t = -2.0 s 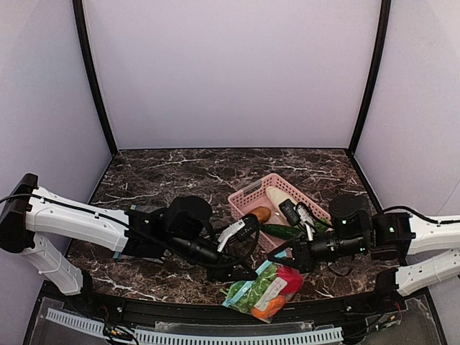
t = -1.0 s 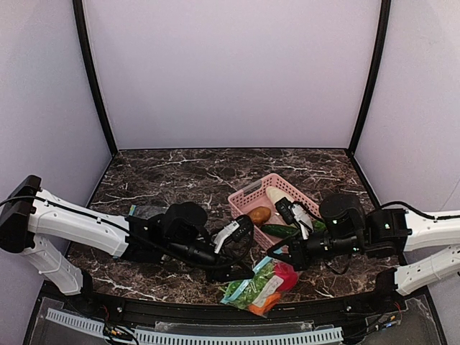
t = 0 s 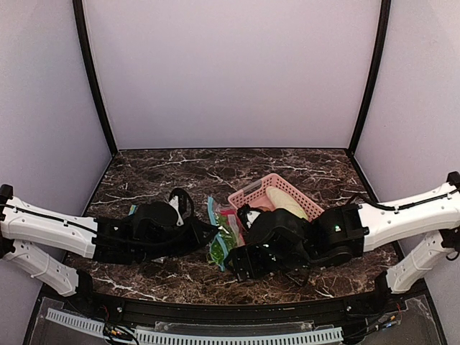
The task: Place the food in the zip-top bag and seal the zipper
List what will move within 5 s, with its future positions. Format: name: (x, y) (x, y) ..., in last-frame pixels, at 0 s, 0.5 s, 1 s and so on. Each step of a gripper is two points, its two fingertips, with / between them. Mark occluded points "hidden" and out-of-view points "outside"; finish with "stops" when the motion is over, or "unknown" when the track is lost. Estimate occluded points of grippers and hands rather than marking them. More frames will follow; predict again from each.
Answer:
clear zip-top bag with blue zipper: (228, 236) (225, 232) (217, 224) (215, 226) (218, 237) (219, 244) (224, 247) (225, 246) (227, 246) stops
green grape bunch: (221, 244) (219, 242) hidden (217, 231) (220, 241) (222, 247) (226, 250) (227, 250) (229, 250) (235, 248) (234, 247)
red apple: (230, 219) (225, 218) (217, 214) (208, 216) (208, 230) (209, 237) (213, 239) (213, 238) (215, 239) (219, 239) (219, 239)
robot's left gripper: (215, 230)/(216, 229) (215, 231)/(216, 230) (217, 230)/(218, 229) (212, 228)/(213, 227) (200, 219)/(203, 217) (191, 224)/(214, 217) (210, 251)/(224, 250) (211, 251)/(219, 249) (220, 249)/(220, 249) (226, 248)/(227, 248) (228, 250)/(228, 250)
robot's right gripper: (225, 263)/(253, 253) (219, 259)/(249, 250) (234, 249)/(242, 247) (234, 249)/(235, 249) (237, 259)/(238, 259) (239, 261)/(239, 261) (238, 256)/(238, 256) (236, 258)/(237, 258) (236, 259)/(242, 257) (229, 255)/(242, 248) (233, 264)/(241, 259)

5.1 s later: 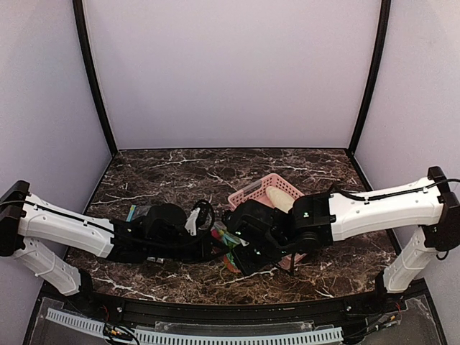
clear zip-top bag with blue zipper: (230, 247) (239, 253) (254, 254) (249, 250) (243, 246) (237, 243) (235, 243) (229, 244) (229, 243) (229, 242) (233, 234)
green grape bunch: (234, 247) (235, 249) (239, 246) (237, 239) (234, 231) (232, 225) (233, 225) (231, 227) (230, 227) (233, 225) (235, 217)
orange fruit: (236, 260) (246, 266) (261, 258) (254, 255) (246, 252) (239, 250) (236, 251) (229, 252) (227, 249) (228, 247) (232, 241)
red apple: (219, 239) (225, 247) (245, 255) (241, 251) (238, 248) (234, 244) (230, 244) (222, 243) hidden hidden hidden
robot's left gripper: (228, 250)/(228, 250) (230, 249)/(230, 249) (234, 248)/(234, 248) (211, 224)/(230, 232) (181, 208)/(199, 218) (213, 239)/(234, 256) (213, 233)/(239, 245) (210, 241)/(239, 251) (213, 248)/(236, 257) (216, 254)/(229, 264) (211, 250)/(234, 268)
robot's right gripper: (235, 262)/(239, 260) (237, 250)/(238, 249) (238, 234)/(239, 234) (232, 231)/(232, 231) (225, 215)/(226, 215) (231, 212)/(232, 212) (236, 213)/(236, 213) (232, 218)/(233, 218) (233, 218)/(234, 218) (235, 214)/(236, 214) (239, 202)/(240, 202)

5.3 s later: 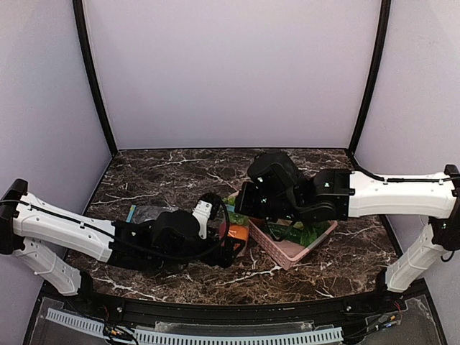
clear zip-top bag with blue zipper: (235, 229) (231, 226) (227, 225) (228, 230) (226, 236) (226, 247) (231, 251) (240, 248) (246, 250) (247, 249) (250, 240)
green grape bunch: (236, 212) (232, 212) (229, 212) (232, 213) (239, 201) (261, 184) (279, 193) (275, 216) (274, 223) stops
orange fruit: (236, 237) (230, 233) (226, 231) (226, 237) (222, 243) (220, 255) (221, 259) (223, 258) (223, 262) (224, 261) (232, 247)
red apple: (228, 231) hidden hidden hidden hidden (233, 242) (241, 251) (255, 259) (262, 268) (263, 268) (268, 257)
robot's left gripper: (215, 231)/(243, 242) (212, 231)/(242, 239) (212, 235)/(229, 242) (214, 239)/(229, 246) (214, 244)/(228, 253) (210, 253)/(223, 264) (215, 251)/(225, 265) (221, 255)/(223, 267) (226, 264)/(220, 274) (226, 262)/(221, 272) (202, 226)/(202, 246)
robot's right gripper: (237, 200)/(238, 200) (230, 198)/(230, 198) (228, 199)/(228, 199) (229, 200)/(230, 200) (244, 189)/(244, 189) (258, 157)/(258, 157) (291, 181)/(292, 181) (280, 190)/(290, 182) (294, 236)/(282, 225) (284, 249)/(279, 245) (282, 239)/(282, 239)

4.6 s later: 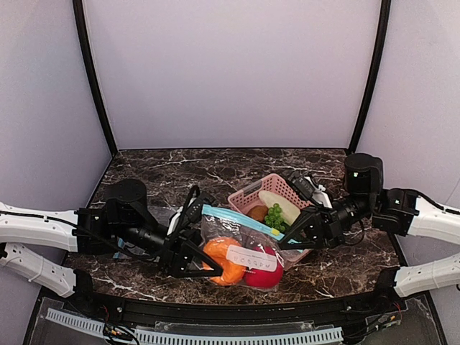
clear zip-top bag with blue zipper: (247, 248) (252, 237) (247, 247) (241, 255) (241, 259) (241, 259) (243, 253) (251, 248) (252, 246) (249, 247) (234, 256)
orange fruit: (224, 260) (234, 242) (229, 251) (222, 258) (222, 262) (223, 262) (225, 258) (233, 254) (237, 251) (235, 251) (220, 256)
red apple: (263, 267) (270, 254) (265, 259) (258, 264) (259, 267) (260, 264) (261, 256) (269, 249) (272, 247) (265, 251) (245, 264)
robot's left gripper: (226, 261)/(221, 271) (197, 200)/(197, 223) (248, 217)/(247, 237) (261, 234)/(259, 242) (260, 242)/(259, 244) (256, 241)/(256, 242) (241, 235)/(240, 237) (220, 230)/(219, 232) (207, 229)/(207, 230) (191, 226)/(197, 242) (162, 192)/(177, 195)
robot's right gripper: (281, 247)/(281, 246) (281, 239)/(281, 239) (271, 246)/(271, 246) (264, 248)/(264, 248) (265, 251)/(265, 251) (264, 248)/(264, 248) (265, 239)/(265, 239) (275, 230)/(275, 230) (278, 229)/(278, 229) (269, 236)/(269, 236) (230, 241)/(232, 240)

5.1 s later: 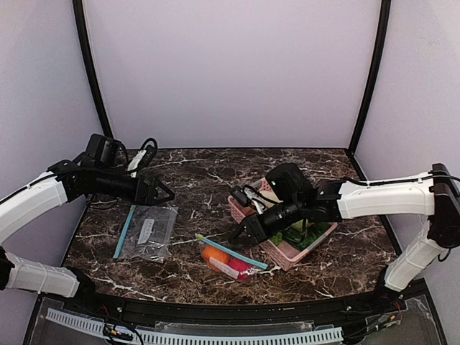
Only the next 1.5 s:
robot's left gripper: (158, 194)/(174, 196) (130, 186)/(150, 184) (107, 188)/(129, 185) (94, 174)/(118, 172)
robot's right gripper: (230, 241)/(235, 239) (261, 190)/(281, 189) (334, 176)/(355, 184) (348, 171)/(371, 173)

